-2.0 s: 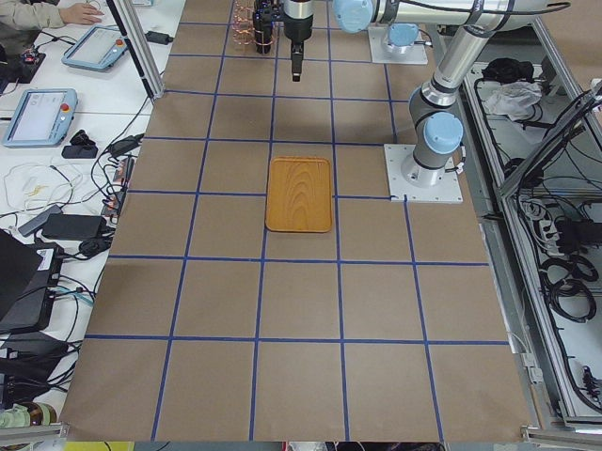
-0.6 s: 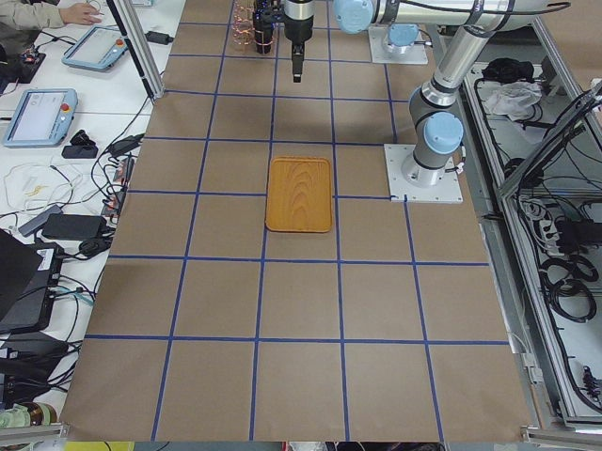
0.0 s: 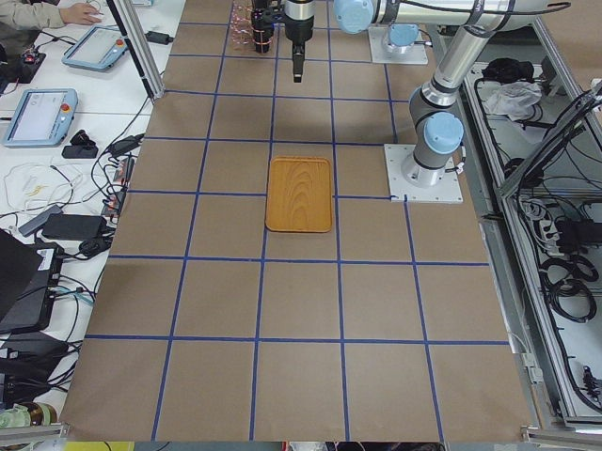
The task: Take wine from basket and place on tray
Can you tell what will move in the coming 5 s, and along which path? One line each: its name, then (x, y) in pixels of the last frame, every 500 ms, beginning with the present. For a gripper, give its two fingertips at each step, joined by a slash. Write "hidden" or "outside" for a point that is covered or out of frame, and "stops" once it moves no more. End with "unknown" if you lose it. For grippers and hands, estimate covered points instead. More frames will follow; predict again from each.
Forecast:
dark wine bottle: (262, 8) hidden hidden hidden hidden hidden (307, 96) stops
robot's left gripper: (298, 83)/(298, 64) (299, 82)/(299, 63) (298, 81)/(298, 62) (298, 84)/(298, 66) (300, 99)/(297, 83) (300, 105)/(296, 88) (300, 105)/(296, 89) (302, 105)/(298, 89) (302, 108)/(298, 91) (301, 108)/(297, 91) (300, 90)/(300, 73)
robot's right gripper: outside outside outside outside (311, 20)/(312, 15) (310, 62)/(312, 57) (309, 71)/(311, 66) (309, 74)/(311, 68) (308, 77)/(313, 63) (298, 61)/(303, 47) (286, 31)/(288, 17)

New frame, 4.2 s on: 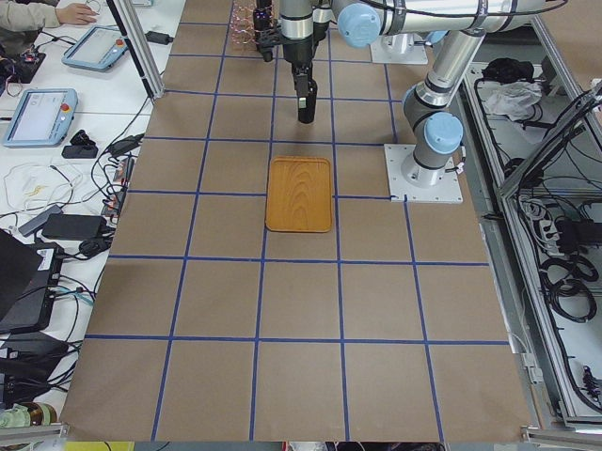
dark wine bottle: (307, 97) (307, 97) (307, 97) (307, 97) (307, 97) (307, 97) (307, 97) (308, 96) (308, 96) (301, 100) (289, 107)
robot's left gripper: (302, 108)/(299, 92) (300, 103)/(297, 86) (302, 82)/(303, 65) (306, 74)/(309, 57) (307, 74)/(310, 57) (305, 76)/(307, 58) (305, 80)/(307, 64) (307, 81)/(308, 69) (309, 79)/(310, 73) (305, 74)/(306, 68) (291, 81)/(292, 75)
robot's right gripper: (306, 74)/(311, 59) (292, 50)/(296, 36) (284, 15)/(284, 1) outside stops

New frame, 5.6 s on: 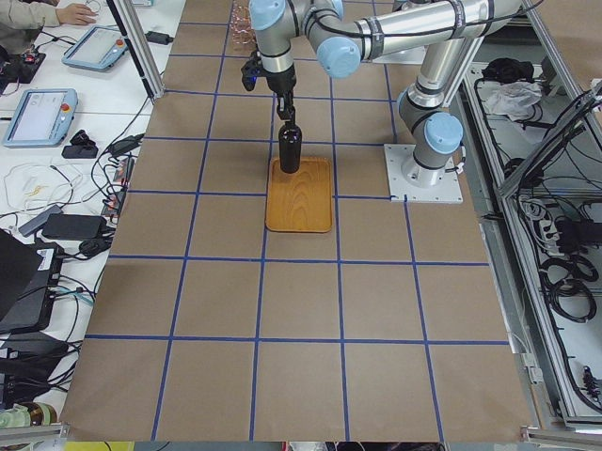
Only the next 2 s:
dark wine bottle: (290, 146) (296, 169) (298, 173) stops
robot's left gripper: (291, 127)/(291, 119) (297, 153)/(298, 145) (298, 158)/(298, 150) (295, 151)/(295, 129) (287, 117)/(286, 96)

